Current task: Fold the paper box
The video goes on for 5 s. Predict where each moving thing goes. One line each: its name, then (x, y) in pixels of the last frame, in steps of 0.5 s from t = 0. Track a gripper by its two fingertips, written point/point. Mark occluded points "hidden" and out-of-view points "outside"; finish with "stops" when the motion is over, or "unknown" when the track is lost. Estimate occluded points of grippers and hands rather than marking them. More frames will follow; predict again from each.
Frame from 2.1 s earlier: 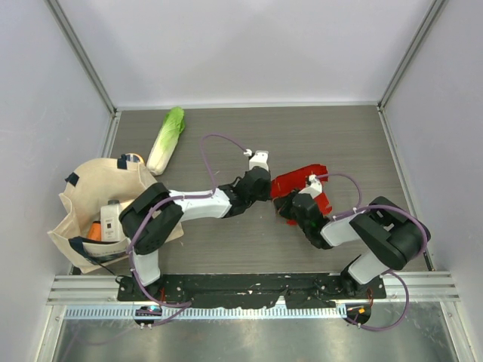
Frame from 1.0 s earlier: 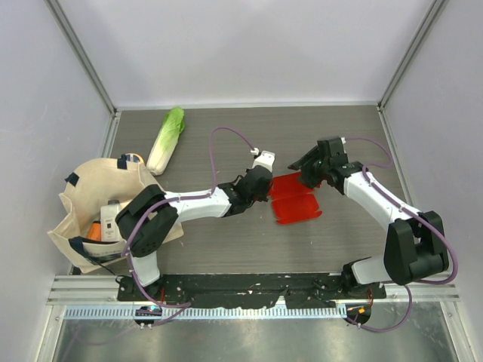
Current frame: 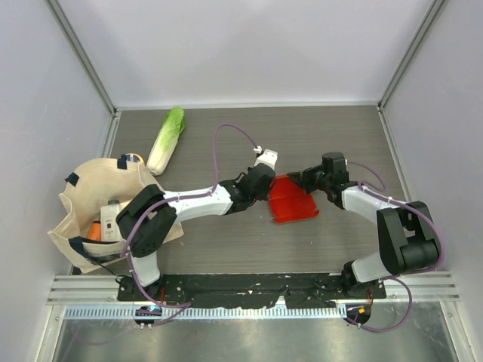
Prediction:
red paper box: (292, 198) (290, 196) (296, 197) (294, 195) (280, 186) (284, 190) (284, 191) (282, 191) (285, 192) stops
robot's left gripper: (262, 185)/(263, 185) (262, 178)/(262, 178) (268, 185)/(268, 185) (267, 183)/(267, 183) (252, 176)/(253, 176) (262, 181)/(266, 181) (251, 185)/(257, 187) (239, 180)/(246, 182) (254, 182)/(262, 187) (261, 179)/(268, 184) (262, 176)/(271, 181)
robot's right gripper: (288, 176)/(288, 176) (290, 174)/(290, 174) (294, 179)/(294, 179) (290, 173)/(290, 173) (277, 168)/(277, 168) (280, 171)/(280, 171) (279, 173)/(279, 173) (279, 173)/(279, 173) (280, 174)/(280, 174) (283, 172)/(283, 172) (286, 172)/(286, 172)

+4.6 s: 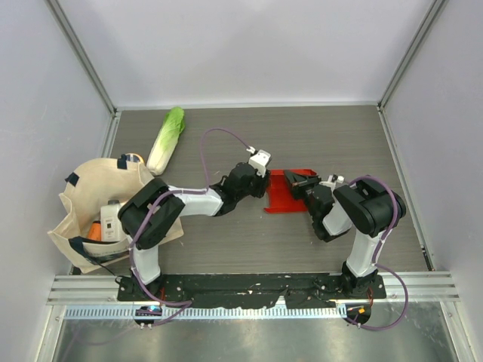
red paper box: (289, 191) (286, 190) (284, 189) (284, 182) (281, 185) stops
robot's left gripper: (261, 179)/(268, 183) (264, 176)/(271, 180) (265, 172)/(272, 174) (267, 171)/(269, 172) (261, 176)/(265, 178) (244, 171)/(255, 176) (258, 169)/(267, 175) (266, 169)/(271, 171) (251, 176)/(260, 181) (250, 170)/(257, 176) (257, 171)/(260, 175)

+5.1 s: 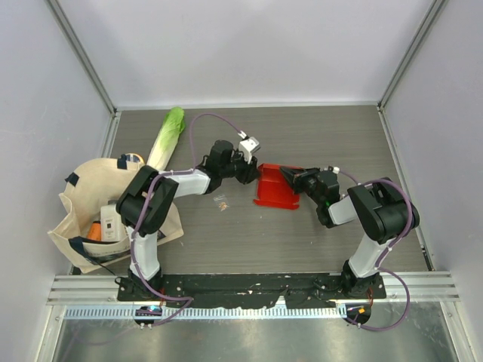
red paper box: (278, 186) (280, 186) (279, 186) (278, 186) (272, 189) (272, 189) (273, 189) (273, 190) (273, 191) (272, 193) (271, 195)
robot's left gripper: (258, 171)/(261, 175) (264, 173)/(268, 176) (262, 171)/(266, 173) (263, 167)/(263, 167) (256, 175)/(261, 176) (248, 177)/(255, 178) (251, 171)/(260, 174) (257, 175)/(264, 177) (259, 171)/(261, 172) (259, 168)/(260, 168) (252, 176)/(254, 176)
robot's right gripper: (280, 169)/(280, 169) (281, 168)/(280, 169) (279, 169)/(279, 170) (279, 169)/(279, 169) (275, 172)/(275, 173) (275, 173)/(275, 173) (276, 173)/(276, 173) (275, 173)/(275, 173) (276, 172)/(275, 173) (277, 170)/(277, 171) (272, 174)/(278, 186)

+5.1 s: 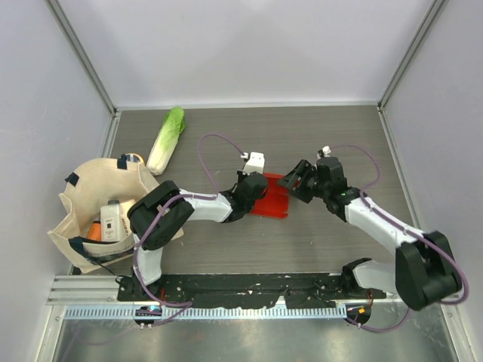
robot's left gripper: (249, 177)/(251, 177) (246, 179)/(247, 179) (245, 179)/(247, 180) (245, 179)/(247, 180) (244, 179)/(246, 179) (244, 182)/(246, 182) (242, 184)/(243, 184) stops
robot's right gripper: (278, 183)/(289, 191) (282, 176)/(294, 179) (278, 172)/(288, 176) (278, 179)/(287, 182) (274, 173)/(278, 177) (279, 175)/(280, 179) (290, 187)/(292, 188) (289, 194)/(290, 194) (285, 188)/(285, 188) (279, 189)/(279, 189) (282, 194)/(283, 194)

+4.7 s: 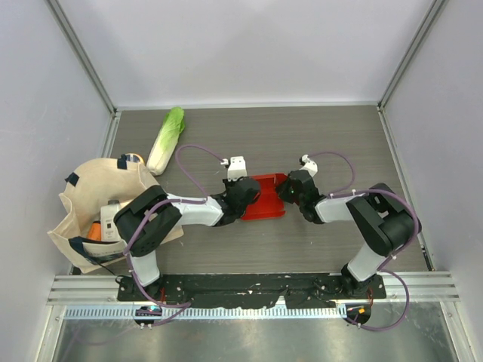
robot's right gripper: (277, 189)/(277, 189) (288, 186)/(293, 186) (288, 185)/(298, 182) (284, 186)/(285, 186) (279, 190)/(280, 190) (276, 193)/(276, 193) (279, 184)/(288, 185) (302, 181)/(311, 182) (285, 192)/(293, 190) (278, 195)/(285, 192) (276, 189)/(282, 186)

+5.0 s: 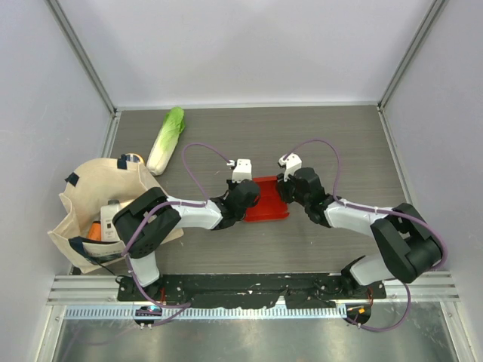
robot's left gripper: (244, 186)/(245, 186) (243, 186)/(244, 186) (243, 186)/(244, 186) (242, 187)/(243, 187) (243, 188)/(245, 188) (243, 189)/(245, 189) (241, 189)/(246, 190) (232, 193)/(248, 194) (231, 196)/(243, 200) (237, 192)/(246, 196) (239, 184)/(247, 188)
robot's right gripper: (277, 188)/(281, 186) (276, 182)/(278, 181) (274, 179)/(276, 178) (276, 180)/(277, 180) (278, 182)/(285, 181) (278, 187)/(288, 184) (287, 186)/(302, 188) (284, 209)/(298, 212) (280, 206)/(294, 206) (277, 193)/(289, 192) (280, 188)/(283, 188)

